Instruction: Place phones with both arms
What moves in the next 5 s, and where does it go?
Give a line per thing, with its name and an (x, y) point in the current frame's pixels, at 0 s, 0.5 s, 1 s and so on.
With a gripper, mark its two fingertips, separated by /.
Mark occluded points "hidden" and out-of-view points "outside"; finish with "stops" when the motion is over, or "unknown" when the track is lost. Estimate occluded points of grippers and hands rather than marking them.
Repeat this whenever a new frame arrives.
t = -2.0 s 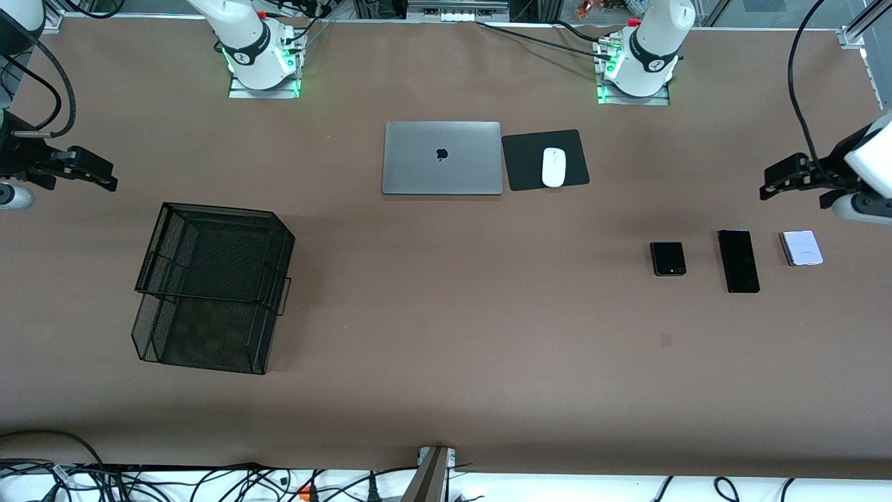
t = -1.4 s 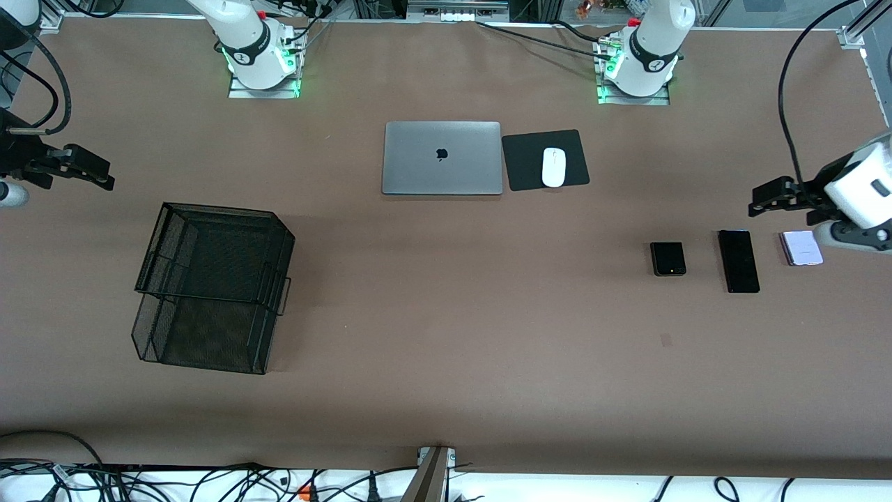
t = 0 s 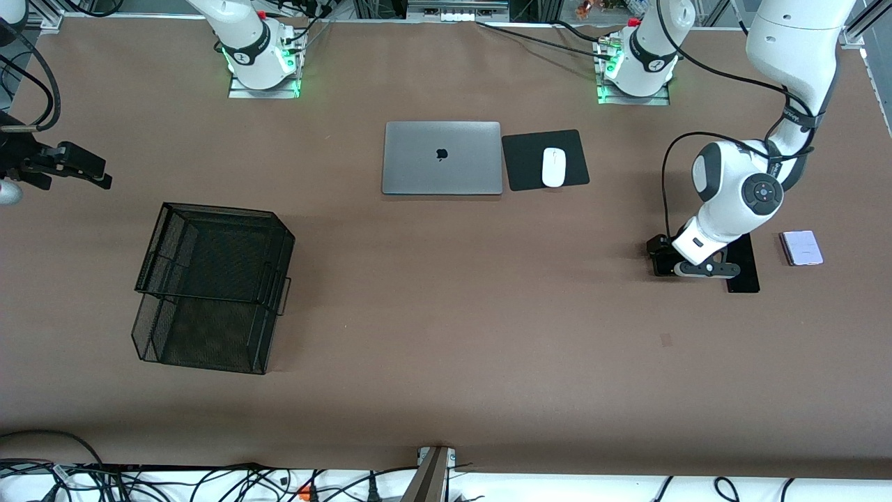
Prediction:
small square black phone: (668, 258) (668, 258) (667, 258) (658, 258) (586, 261) (514, 264) (442, 268) stops
robot's left gripper: (652, 255)/(687, 257) (649, 252)/(682, 253) (649, 252)/(678, 253) (643, 247)/(675, 251) (527, 242)/(559, 248) (433, 265)/(462, 268) (432, 266)/(466, 269) (537, 261)/(576, 256) (646, 245)/(688, 239) (717, 267)/(758, 271) (724, 273)/(762, 276)
robot's right gripper: (52, 185)/(107, 184) (52, 185)/(107, 185) (53, 185)/(108, 185) (53, 185)/(108, 185) (53, 185)/(108, 185) (54, 185)/(109, 186) (55, 184)/(109, 187) (104, 200)/(156, 203) (308, 202)/(356, 212) (409, 221)/(450, 228) (424, 247)/(461, 253)

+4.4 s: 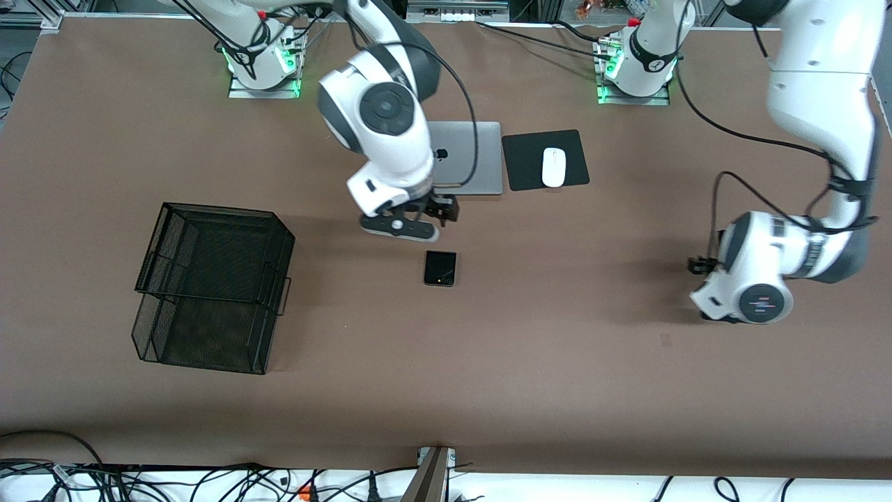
small square black phone: (440, 268) (440, 268) (440, 268) (440, 268) (430, 265) (350, 254) (227, 254) (186, 259) stops
long black smartphone: (739, 261) (739, 261) (739, 261) (736, 255) (726, 238) (668, 225) (566, 235) (474, 255) (447, 254) stops
robot's left gripper: (699, 259)/(742, 261) (731, 275)/(770, 279) (719, 267)/(755, 269) (719, 262)/(749, 264) (710, 244)/(743, 247) (647, 231)/(680, 237) (538, 244)/(566, 250) (456, 263)/(482, 265) (466, 256)/(499, 256) (629, 238)/(672, 240) (702, 231)/(749, 229)
robot's right gripper: (395, 216)/(439, 224) (425, 239)/(463, 245) (421, 254)/(457, 260) (422, 259)/(456, 264) (420, 260)/(449, 265) (335, 247)/(372, 253) (186, 252)/(224, 254) (169, 250)/(204, 252) (156, 249)/(193, 252) (137, 253)/(184, 254) (250, 237)/(298, 241)

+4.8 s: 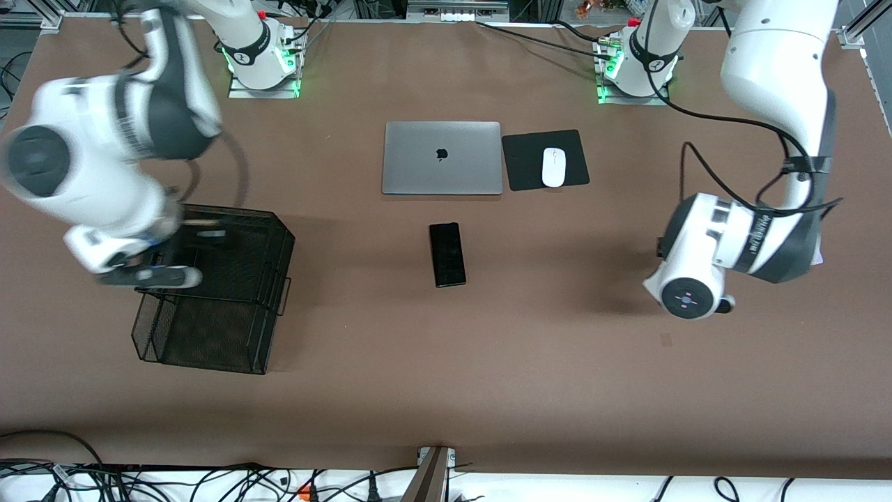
long black smartphone: (447, 254) (447, 254) (447, 254) (448, 254) (449, 255) (445, 255) (384, 251) (281, 250) (234, 253) stops
lavender folded phone: (801, 247) hidden (802, 247) (802, 247) (798, 249) (793, 252) (728, 253) (584, 259) (491, 266) (471, 266) (471, 266)
robot's left gripper: (679, 237)/(726, 238) (738, 229)/(784, 222) (782, 249)/(825, 247) (787, 239)/(822, 241) (776, 244)/(809, 245) (772, 248)/(801, 251) (729, 245)/(764, 251) (553, 253)/(582, 262) (447, 245)/(480, 253) (517, 266)/(555, 273) (637, 241)/(690, 245)
robot's right gripper: (187, 248)/(236, 250) (364, 223)/(409, 225) (427, 241)/(466, 239) (430, 257)/(466, 254) (431, 258)/(465, 255) (435, 259)/(464, 256) (378, 248)/(413, 249) (239, 252)/(275, 257) (212, 252)/(246, 255) (206, 251)/(247, 256) (201, 246)/(248, 250)

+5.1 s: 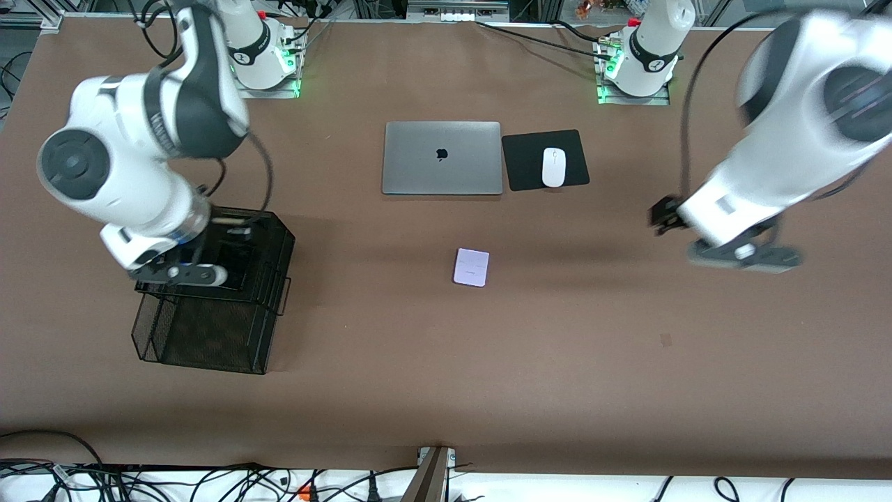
lavender folded phone: (471, 266) (471, 266) (471, 266) (471, 266) (471, 266) (471, 266) (466, 264) (442, 251) (348, 283) (255, 316) (186, 341)
robot's left gripper: (661, 228)/(717, 234) (747, 177)/(807, 180) (735, 178)/(794, 181) stops
robot's right gripper: (211, 242)/(259, 246) (342, 224)/(386, 237) (438, 228)/(476, 243) (453, 246)/(488, 259) (454, 255)/(487, 267) (455, 258)/(488, 269) (453, 257)/(482, 267) (423, 235)/(460, 245) (282, 280)/(325, 283) (173, 323)/(217, 317) (165, 338)/(203, 332)

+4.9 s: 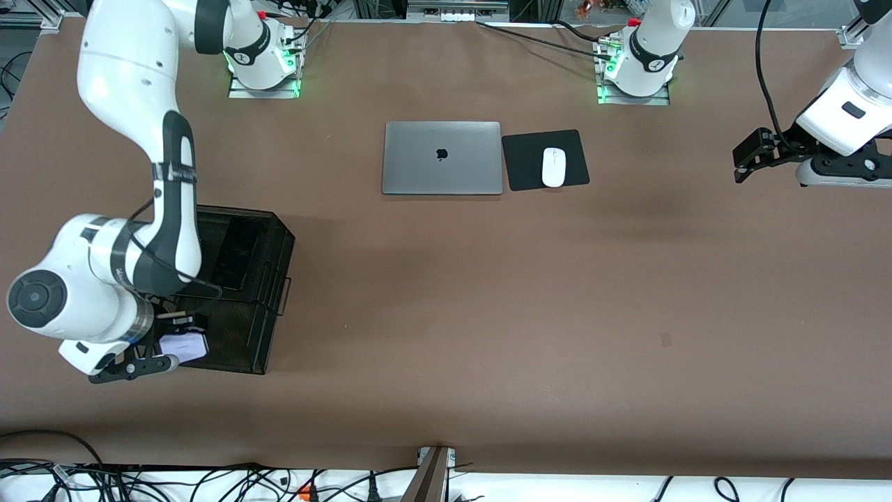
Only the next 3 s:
lavender folded phone: (183, 342) (198, 339) (212, 336) stops
robot's right gripper: (160, 336)/(199, 329) (191, 334)/(226, 331) (175, 327)/(215, 326) (134, 299)/(182, 295) (106, 260)/(160, 256) (75, 205)/(129, 206) (63, 175)/(117, 177)

